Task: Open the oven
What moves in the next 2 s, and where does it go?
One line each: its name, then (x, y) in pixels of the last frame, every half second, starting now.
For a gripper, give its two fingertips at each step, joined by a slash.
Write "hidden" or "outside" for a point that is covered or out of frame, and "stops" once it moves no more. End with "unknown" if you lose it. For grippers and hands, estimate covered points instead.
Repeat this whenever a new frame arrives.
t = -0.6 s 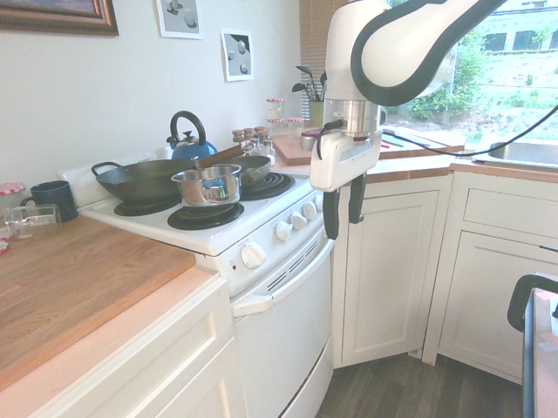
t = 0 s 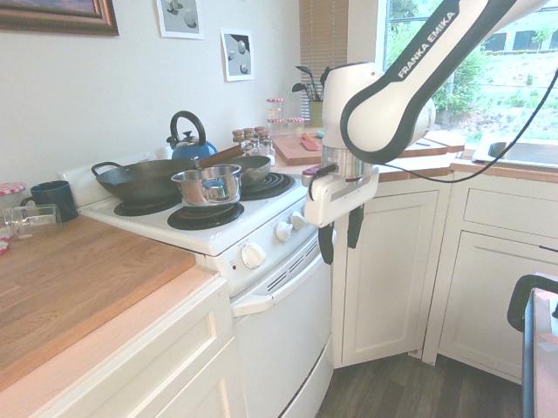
robot gripper: (329, 264)/(351, 248) (309, 270)/(329, 255) (307, 274)/(325, 259) (305, 278)/(322, 263) (304, 280)/(320, 266)

